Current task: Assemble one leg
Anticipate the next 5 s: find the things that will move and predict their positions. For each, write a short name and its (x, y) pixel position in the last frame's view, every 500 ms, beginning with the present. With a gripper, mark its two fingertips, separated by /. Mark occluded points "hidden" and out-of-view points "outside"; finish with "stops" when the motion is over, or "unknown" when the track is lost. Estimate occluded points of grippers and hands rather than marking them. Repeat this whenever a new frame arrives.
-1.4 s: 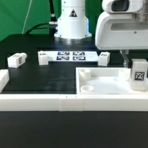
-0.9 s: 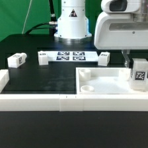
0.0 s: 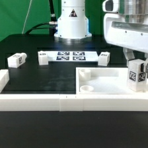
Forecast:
gripper: (134, 67)/(144, 70) (139, 67)/(143, 71) (138, 66)/(145, 72) (131, 66)/outside (126, 65)/outside (124, 68)/outside (132, 68)/(146, 68) (132, 68)/(145, 69) (133, 68)/(144, 70) (136, 67)/(143, 71) (139, 67)/(141, 71)

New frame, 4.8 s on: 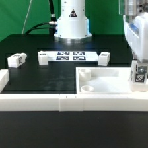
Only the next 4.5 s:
gripper: (138, 67)/(142, 71) (138, 66)/(142, 72) (132, 65)/outside (128, 64)/outside (126, 67)/outside (129, 69)/outside (132, 69)/(146, 69) (132, 68)/(144, 70) (136, 67)/(143, 71) (139, 67)/(141, 71)

